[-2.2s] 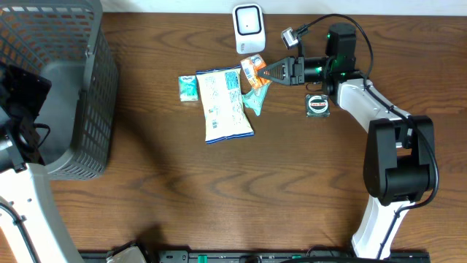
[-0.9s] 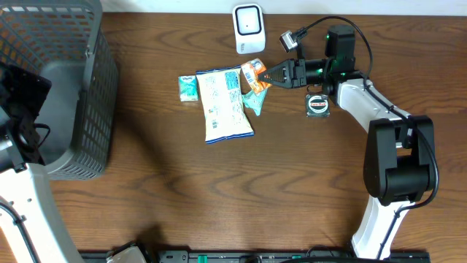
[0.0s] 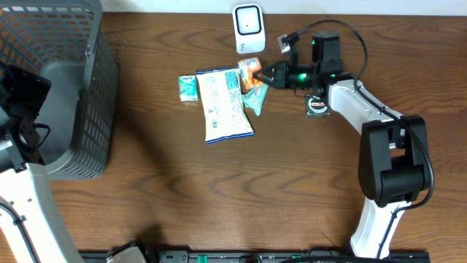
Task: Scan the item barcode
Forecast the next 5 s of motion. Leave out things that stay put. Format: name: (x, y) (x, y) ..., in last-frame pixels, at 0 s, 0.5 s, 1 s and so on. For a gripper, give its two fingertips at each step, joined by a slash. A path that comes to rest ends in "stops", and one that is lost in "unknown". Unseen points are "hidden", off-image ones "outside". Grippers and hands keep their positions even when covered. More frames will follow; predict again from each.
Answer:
small orange packet: (251, 73) (260, 69) (259, 16) hidden hidden hidden hidden hidden (461, 107) stops
crumpled teal wipes packet: (257, 94) (257, 94) (257, 94) (257, 94) (257, 94) (257, 94) (257, 94) (257, 94) (257, 94) (258, 94) (266, 95)
robot's right gripper: (254, 75)/(254, 75) (267, 66)/(267, 66) (266, 16)/(266, 16) (262, 12)/(262, 12) (250, 17)/(250, 17) (253, 16)/(253, 16) (322, 23)/(322, 23) (417, 87)/(454, 87) (361, 74)/(393, 82) (288, 79)/(313, 86) (254, 81)/(279, 83)

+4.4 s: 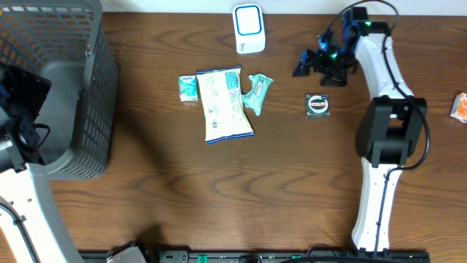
crumpled teal wipes packet: (257, 94) (265, 95) (272, 96) (279, 97) (279, 97) (272, 95) (261, 97) (264, 108) (272, 109) (272, 98) (266, 80)
robot's right gripper: (293, 75)/(318, 84) (258, 80)/(283, 83) (260, 90)/(283, 89) (275, 92)/(301, 87) (260, 95)/(281, 88) (273, 99)/(275, 98) (260, 89)/(260, 89) (272, 102)/(276, 107) (276, 93)/(294, 97) (272, 108)/(278, 109) (261, 78)/(261, 78)

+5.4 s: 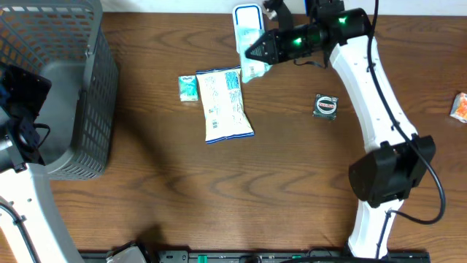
crumpled teal wipes packet: (252, 56) (252, 59) (255, 58) hidden (302, 88) (304, 90) (305, 90) (305, 90) hidden (271, 102) (269, 107)
robot's right gripper: (247, 54)/(248, 54) (246, 57)/(247, 57) (255, 55)/(255, 55) (297, 75)/(297, 75) (287, 95)/(296, 91) (275, 81)/(294, 76) (300, 80)/(319, 85) (303, 85)/(303, 85) (282, 84)/(282, 84) (277, 107)/(285, 100) (257, 96)/(274, 90)

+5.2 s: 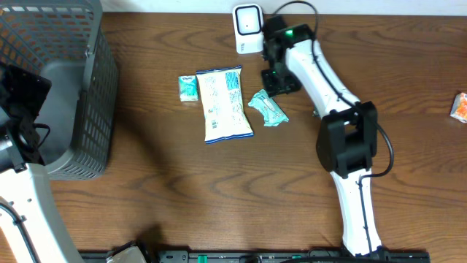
crumpled teal wipes packet: (268, 109) (266, 111) (265, 113) (259, 73) (252, 22) (248, 10) (274, 11) (360, 43) (446, 102) stops
robot's right gripper: (270, 96)/(284, 94) (265, 105)/(278, 103) (260, 107)/(274, 104) (268, 110)/(268, 110) (258, 25)/(258, 24) (249, 9)/(250, 9) (271, 8)/(271, 8) (397, 42)/(398, 42) (442, 88)/outside (373, 50)/(393, 63) (286, 54)/(306, 59)

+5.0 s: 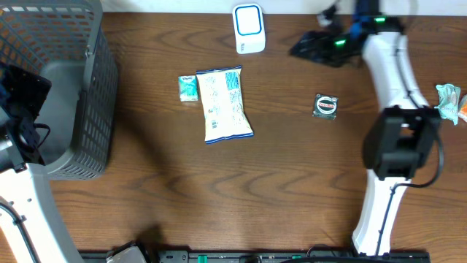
white snack bag with blue edges: (224, 104) (224, 104) (221, 104) (230, 92) (254, 69) (276, 71) (287, 95) (287, 95) (287, 98) (288, 101) (286, 89)
robot's right gripper: (286, 54)/(306, 59) (224, 89)/(247, 88) (214, 102)/(230, 101) (223, 102)/(223, 102) (252, 55)/(252, 55) (271, 46)/(271, 46) (265, 82)/(278, 81) (286, 61)/(312, 54) (278, 87)/(293, 83) (280, 99)/(289, 97) (278, 100)/(278, 100)

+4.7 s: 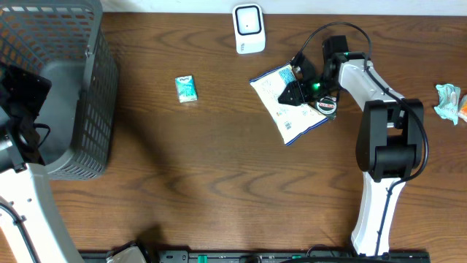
white snack bag with blue edges: (289, 102) (284, 81) (276, 59) (255, 38) (252, 29) (250, 29) (251, 32) (255, 43) (270, 61) (281, 77) (260, 86)
robot's right gripper: (279, 101)/(289, 98) (272, 96)/(272, 96) (273, 47)/(273, 47) (251, 30)/(251, 30) (250, 13)/(250, 13) (244, 20)/(244, 20) (246, 23)/(246, 23) (251, 36)/(251, 36) (270, 62)/(270, 62) (283, 85)/(284, 84) (258, 101)/(265, 95)

